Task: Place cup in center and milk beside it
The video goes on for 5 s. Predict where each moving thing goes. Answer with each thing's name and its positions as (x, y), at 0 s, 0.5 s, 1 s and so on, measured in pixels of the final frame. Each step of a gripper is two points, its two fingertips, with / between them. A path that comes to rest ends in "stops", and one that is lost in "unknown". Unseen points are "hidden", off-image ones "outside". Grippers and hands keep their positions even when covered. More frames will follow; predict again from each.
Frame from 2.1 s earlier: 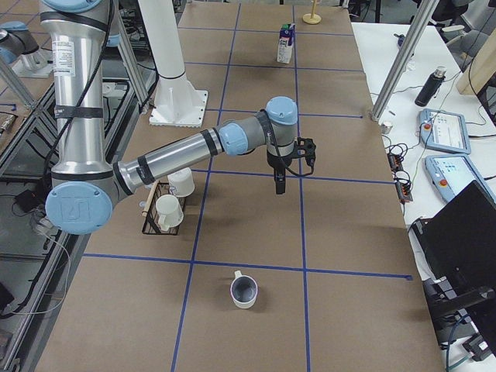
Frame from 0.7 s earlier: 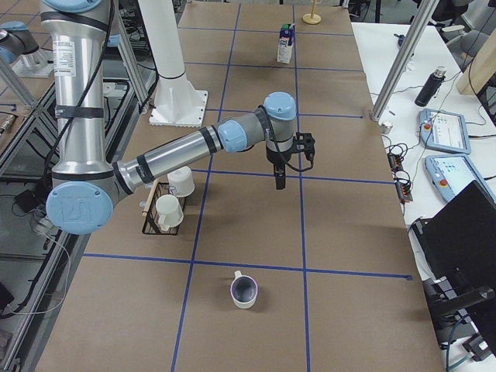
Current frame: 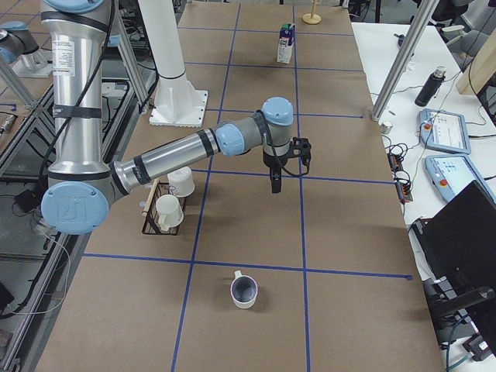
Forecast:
white cup with dark interior: (243, 291) (243, 291) (243, 291) hidden hidden hidden hidden hidden hidden (271, 227) (292, 154)
robot's right gripper: (273, 171)/(275, 192) (262, 211)/(265, 235) (250, 261)/(251, 290) (246, 279)/(244, 309) (250, 293)/(248, 323) (249, 294)/(246, 324) (248, 293)/(245, 322) (246, 295)/(244, 317) (253, 295)/(252, 296) (287, 233)/(287, 234) (308, 152)/(308, 153)

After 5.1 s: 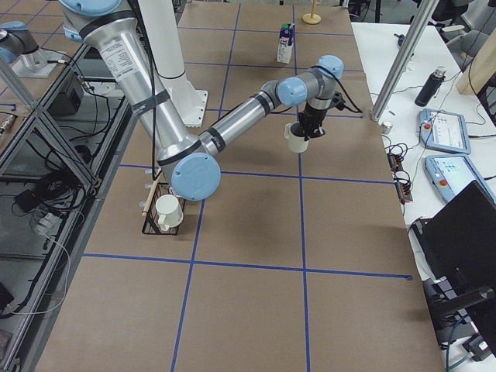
white cup with dark interior: (296, 137) (295, 122) (294, 107) (294, 104) (295, 104) stops
robot's left gripper: outside/(280, 3) outside/(280, 3) outside/(280, 3) outside/(280, 3) outside/(280, 2) outside/(280, 2) outside/(280, 2) outside/(282, 2) (287, 5)/(288, 12) (289, 15)/(287, 24) (288, 18)/(286, 26)
robot's right gripper: (306, 141)/(306, 142) (300, 119)/(301, 119) (301, 107)/(301, 107) (301, 105)/(302, 106) (301, 104)/(301, 105) (302, 106)/(302, 107) (303, 103)/(305, 105) (306, 87)/(316, 98) (306, 100)/(315, 115) (302, 119)/(309, 136) (300, 128)/(307, 146)

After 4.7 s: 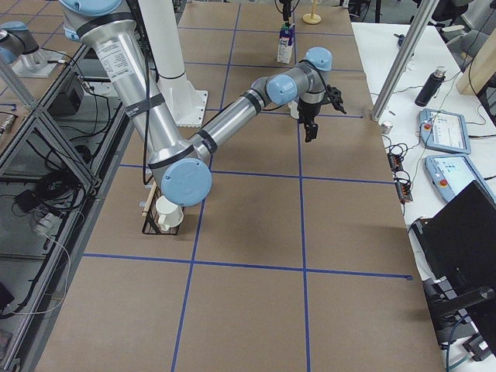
blue and white milk carton: (285, 43) (285, 43) (285, 43) (285, 43) (285, 43) (285, 43) (285, 43) (289, 42) (294, 42) (302, 60) (309, 77)
robot's left gripper: (289, 16)/(287, 25) (287, 19)/(286, 27) (287, 21)/(286, 29) (288, 22)/(287, 31) (288, 25)/(287, 34) (288, 28)/(286, 37) (288, 33)/(287, 39) (286, 33)/(285, 37) (296, 28)/(297, 32) (307, 50)/(309, 55) (311, 66)/(313, 72)
robot's right gripper: (301, 124)/(308, 141) (300, 129)/(307, 146) (301, 130)/(307, 147) (301, 133)/(307, 151) (301, 134)/(306, 152) (301, 134)/(306, 152) (301, 134)/(306, 151) (301, 134)/(306, 151) (301, 134)/(306, 152) (301, 144)/(306, 162) (301, 150)/(305, 168)

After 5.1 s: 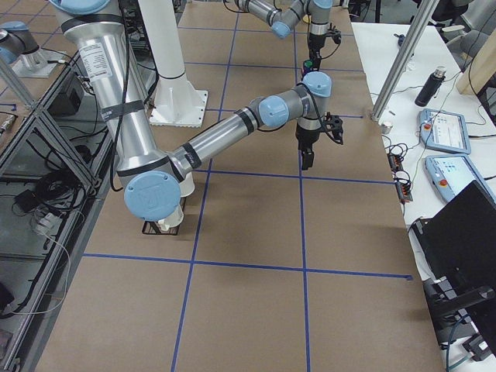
robot's left gripper: (311, 68)/(313, 74) (309, 73)/(311, 78) (311, 72)/(313, 80) (311, 59)/(314, 67) (299, 28)/(299, 36) (293, 2)/(290, 10) outside outside outside outside outside/(279, 3)
robot's right gripper: (301, 150)/(305, 169) (301, 150)/(304, 169) (301, 150)/(304, 169) (302, 150)/(306, 169) (306, 159)/(309, 179) (295, 178)/(297, 201) (280, 190)/(281, 214) (276, 190)/(277, 214) (275, 183)/(278, 206) (276, 181)/(279, 204) (276, 179)/(279, 202)

